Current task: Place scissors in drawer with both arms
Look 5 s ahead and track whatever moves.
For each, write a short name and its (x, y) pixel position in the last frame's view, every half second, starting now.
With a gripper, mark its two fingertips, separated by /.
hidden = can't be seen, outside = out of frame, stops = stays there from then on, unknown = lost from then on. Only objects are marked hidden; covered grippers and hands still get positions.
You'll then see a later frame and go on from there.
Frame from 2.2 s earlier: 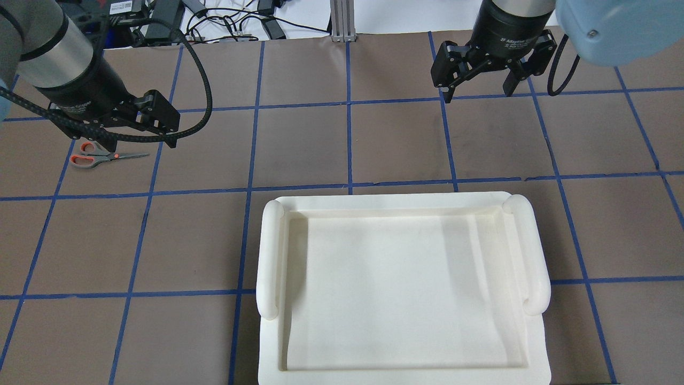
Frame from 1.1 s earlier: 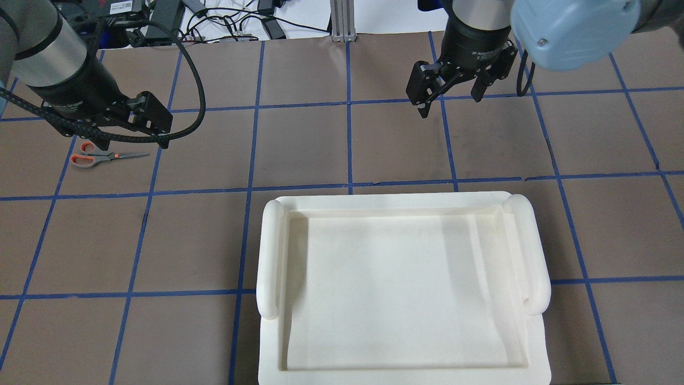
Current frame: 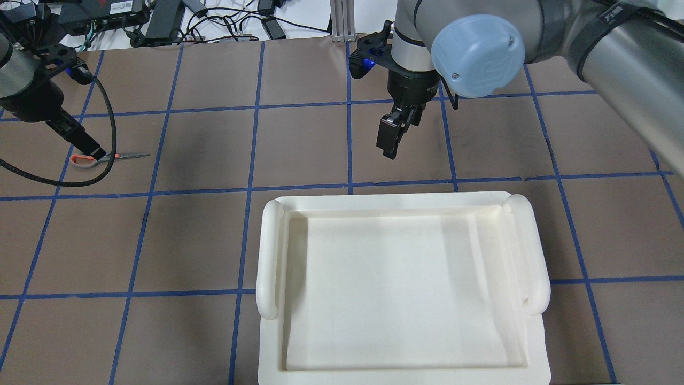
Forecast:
orange-handled scissors: (105, 155) (105, 155) (105, 155) (105, 155) (105, 155) (105, 155) (106, 150) (108, 145) (110, 141) (113, 129) (117, 117)
robot's left gripper: (78, 133)/(103, 157) (88, 135)/(96, 165) (104, 131)/(102, 163) (104, 139)/(100, 170) (105, 141)/(100, 171) (112, 142)/(106, 172) (114, 145)/(108, 171) (113, 151)/(111, 163) (118, 139)/(115, 150) (128, 126)/(125, 137) (130, 112)/(127, 124)
robot's right gripper: (390, 156)/(413, 126) (394, 174)/(408, 142) (389, 189)/(393, 156) (380, 193)/(378, 161) (378, 200)/(374, 167) (380, 206)/(377, 174) (385, 210)/(381, 179) (386, 213)/(382, 182) (385, 212)/(381, 182) (385, 212)/(381, 182) (383, 207)/(379, 177)

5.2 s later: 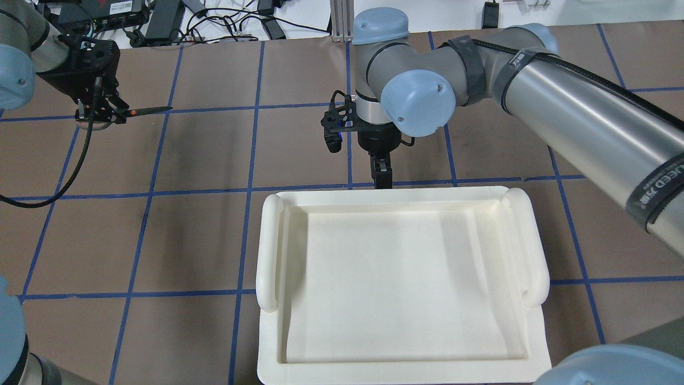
wooden drawer with white handle: hidden hidden (382, 235) (381, 229) (379, 222) (378, 214) (377, 206) (377, 197) (376, 189) (375, 183) (375, 183)
white tray-topped cabinet: (403, 286) (402, 278) (403, 282) (400, 278) (397, 267) (399, 271) (403, 278) (404, 285) stops
robot's right gripper: (382, 204)/(378, 174) (381, 197)/(376, 166) (382, 192)/(377, 160) (379, 183)/(373, 152) (376, 177)/(371, 146) (375, 170)/(370, 139) (375, 160)/(369, 129) (376, 151)/(372, 120) (373, 142)/(368, 110) (371, 138)/(366, 106) (371, 137)/(366, 105)

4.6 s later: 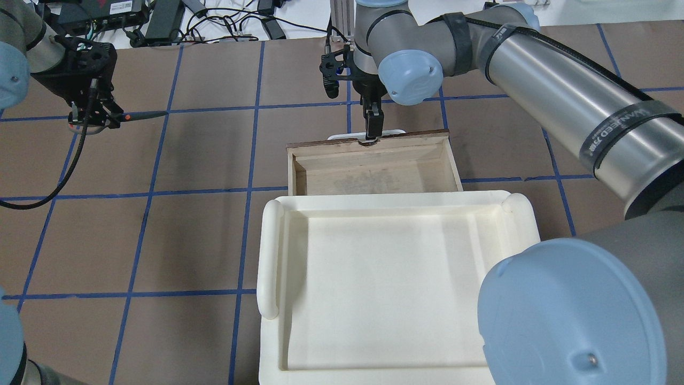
orange-handled scissors: (114, 115) (115, 115) (123, 114) (143, 108) (197, 108) (253, 113) (307, 135) (338, 157) (349, 179) (354, 192) (354, 191)
robot's left gripper: (122, 115)/(119, 127) (123, 116)/(120, 128) (129, 114)/(126, 126) (150, 106)/(148, 118) (201, 101)/(200, 114) (262, 110)/(261, 124) (318, 133)/(317, 147) (342, 154)/(341, 168) (351, 177)/(351, 191) (352, 176)/(352, 196) (338, 152)/(346, 183)
robot's right gripper: (371, 138)/(366, 106) (371, 136)/(367, 104) (374, 124)/(374, 90) (392, 101)/(402, 66) (428, 81)/(455, 49) (464, 73)/(504, 50) (474, 72)/(522, 57) (470, 74)/(524, 68) (460, 80)/(516, 76) stops

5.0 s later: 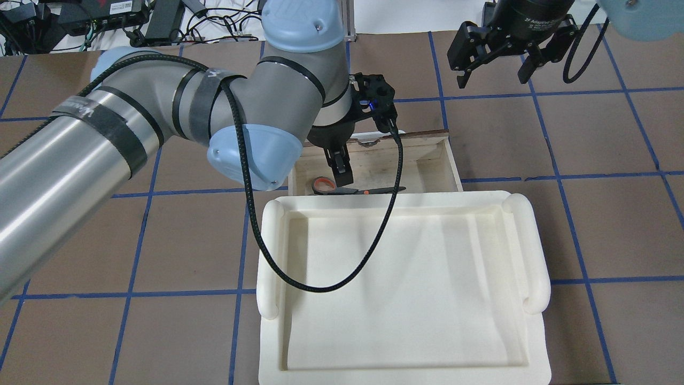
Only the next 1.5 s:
robot's left gripper: (334, 149)/(344, 180) (252, 103)/(288, 127) (182, 103)/(230, 109) (149, 116)/(201, 115)

